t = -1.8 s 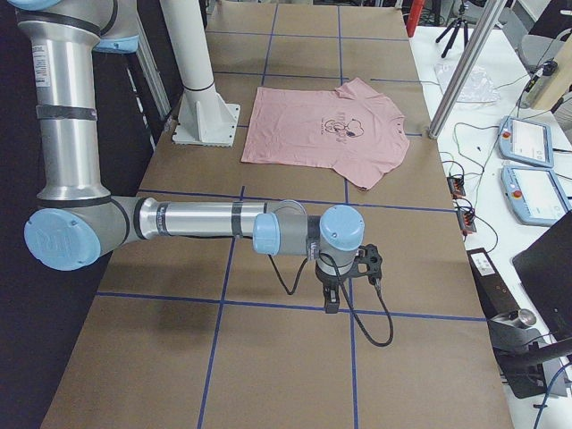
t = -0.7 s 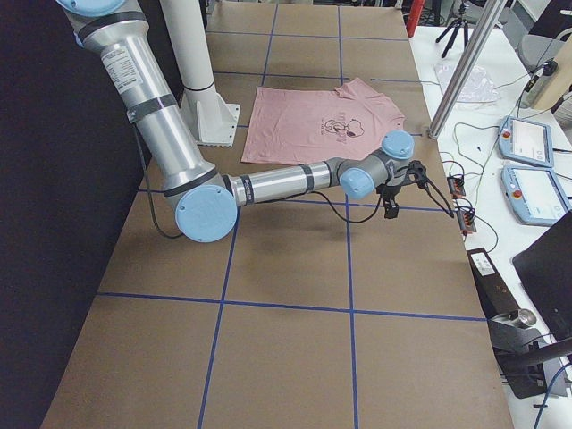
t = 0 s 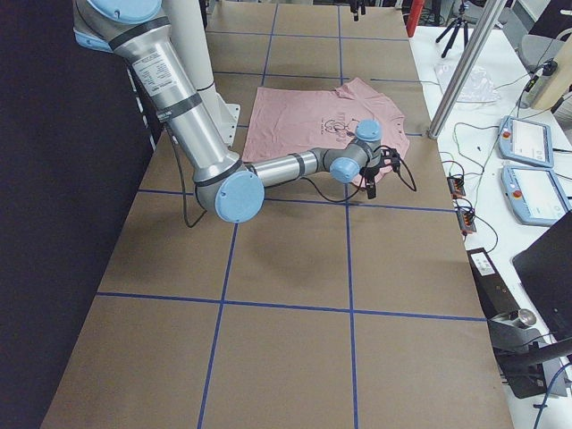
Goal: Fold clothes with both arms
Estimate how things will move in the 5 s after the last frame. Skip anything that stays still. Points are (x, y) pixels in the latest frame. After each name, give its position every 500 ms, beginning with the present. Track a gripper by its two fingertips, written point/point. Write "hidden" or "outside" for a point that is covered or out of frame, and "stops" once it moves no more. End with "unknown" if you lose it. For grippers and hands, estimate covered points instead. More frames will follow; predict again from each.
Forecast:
robot's left gripper: (362, 16)/(356, 22) (362, 17)/(356, 22) (362, 17)/(356, 22) (362, 17)/(355, 22) (361, 17)/(355, 22) (361, 17)/(355, 22) (362, 17)/(356, 22) (366, 31)/(363, 38) (362, 58)/(362, 67) (356, 73)/(357, 82) (355, 76)/(355, 85)
robot's right gripper: (367, 180)/(371, 199) (364, 179)/(368, 196) (366, 185)/(368, 191) (370, 171)/(370, 171) (368, 141)/(368, 141) (374, 129)/(374, 129) (375, 127)/(377, 132) (361, 121)/(362, 137) (362, 134)/(363, 150) (364, 145)/(367, 163) (364, 146)/(366, 163)

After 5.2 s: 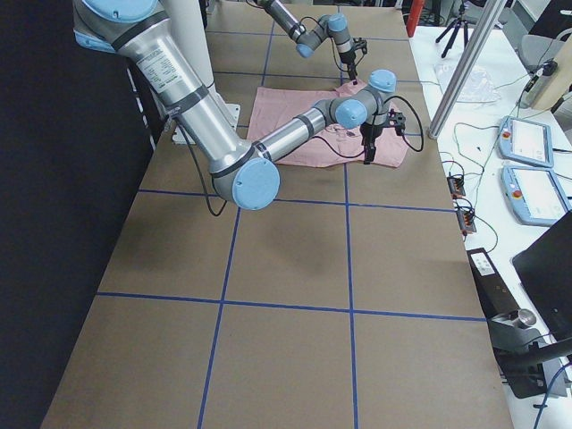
robot's left gripper: (355, 77)/(355, 85) (356, 81)/(356, 84) (358, 80)/(358, 80) (361, 94)/(361, 94) (364, 103)/(365, 105) (359, 101)/(363, 107) (341, 87)/(344, 93) (325, 71)/(327, 79) stops
robot's right gripper: (363, 146)/(366, 164) (363, 146)/(365, 164) (362, 147)/(364, 164) (362, 148)/(364, 165) (361, 147)/(364, 165) (359, 147)/(361, 164) (329, 145)/(327, 162) (280, 138)/(274, 154) (253, 142)/(247, 158) (250, 150)/(244, 165) (248, 152)/(242, 166)

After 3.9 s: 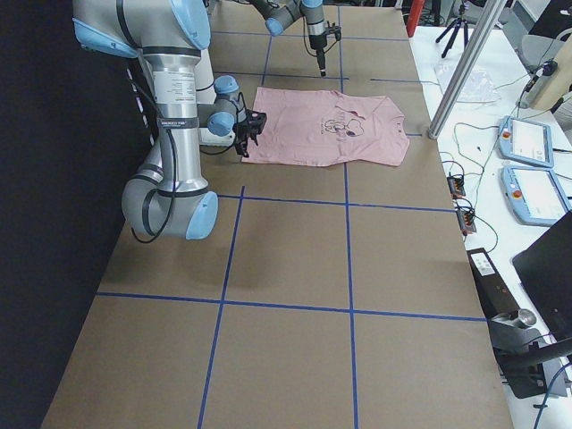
robot's left gripper: (322, 69)/(323, 77) (322, 69)/(323, 77) (322, 68)/(323, 76) (322, 68)/(323, 76) (322, 68)/(323, 76) (322, 68)/(323, 76) (308, 68)/(310, 75) (275, 77)/(278, 85) (261, 84)/(265, 94) stops
robot's right gripper: (254, 141)/(248, 157) (250, 150)/(244, 165) (248, 151)/(242, 166) (245, 154)/(240, 166) (242, 158)/(240, 164) (242, 159)/(242, 159) (248, 151)/(248, 151) (250, 146)/(250, 146) stops

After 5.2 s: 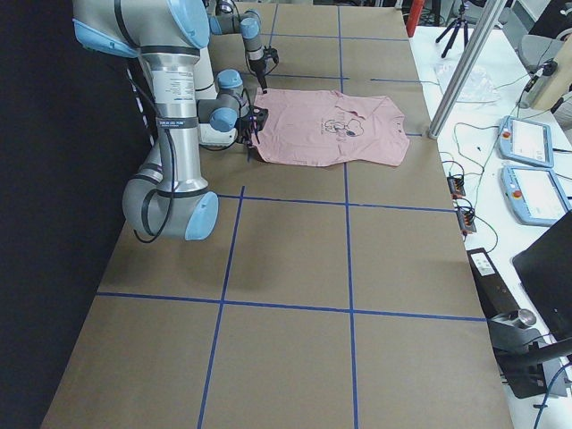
pink T-shirt: (327, 128) (327, 128) (327, 128) (327, 128) (317, 126) (307, 124) (303, 123) (314, 123) (324, 123) (331, 123) (337, 123)
robot's left gripper: (262, 84)/(265, 94) (261, 85)/(265, 95) (263, 90)/(264, 93) (263, 89)/(263, 89) (256, 76)/(256, 76) (239, 65)/(239, 65) (245, 64)/(245, 64) (281, 65)/(281, 66) (314, 68)/(314, 68) (341, 74)/(341, 74) (351, 79)/(351, 79)
robot's right gripper: (250, 146)/(250, 146) (250, 146)/(250, 146) (251, 145)/(251, 145) (251, 142)/(251, 142) (241, 138)/(241, 138) (217, 138)/(217, 138) (232, 135)/(232, 135) (282, 135)/(282, 135) (330, 140)/(330, 140) (357, 146)/(357, 146) (374, 147)/(374, 147)

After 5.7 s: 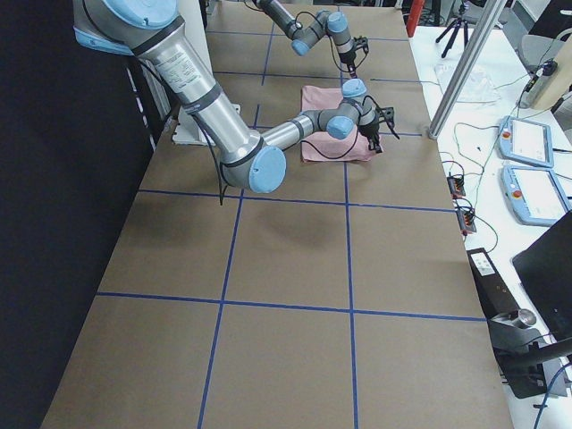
pink T-shirt: (339, 123) (339, 123) (339, 123) (340, 123) (340, 123) (340, 123) (338, 125) (336, 127) (333, 129) (320, 136) (306, 144)
robot's left gripper: (355, 80)/(355, 80) (356, 81)/(356, 81) (357, 76)/(358, 82) (355, 70)/(357, 79) (355, 68)/(357, 77) (355, 67)/(358, 75) (354, 67)/(357, 75) (354, 67)/(357, 76) (354, 67)/(357, 76) (352, 69)/(355, 77) (349, 72)/(352, 79)
robot's right gripper: (379, 152)/(379, 152) (374, 149)/(374, 149) (372, 138)/(372, 153) (346, 140)/(344, 157) (317, 142)/(313, 158) (308, 151)/(305, 166) (307, 155)/(305, 165) (306, 159)/(306, 159) (296, 161)/(296, 161) (254, 173)/(254, 173) (228, 168)/(227, 172)

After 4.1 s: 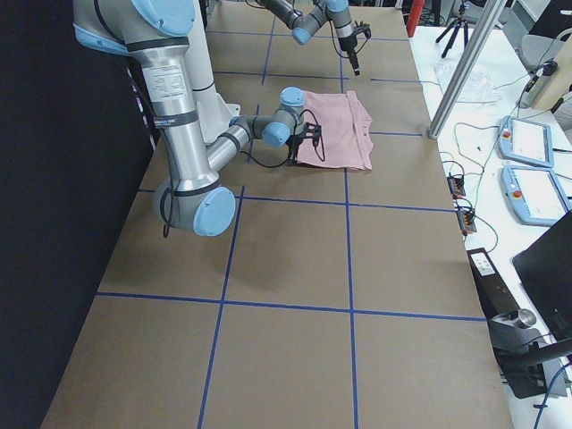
pink T-shirt: (333, 130) (318, 138) (304, 146) (290, 154) (290, 154) (290, 154) (290, 154) (290, 154) (291, 152) (295, 147) (299, 142)
robot's left gripper: (354, 67)/(357, 76) (351, 70)/(355, 77) (348, 72)/(351, 80) (314, 83)/(319, 90) (282, 99)/(288, 107) (280, 102)/(286, 110) (281, 103)/(286, 110) (281, 105)/(284, 110) (283, 108)/(283, 108) (289, 103)/(289, 103) (314, 96)/(314, 96)
robot's right gripper: (291, 163)/(291, 163) (247, 173)/(247, 174) (229, 165)/(227, 171) (262, 142)/(256, 160) (283, 134)/(277, 152) (286, 132)/(280, 151) stops

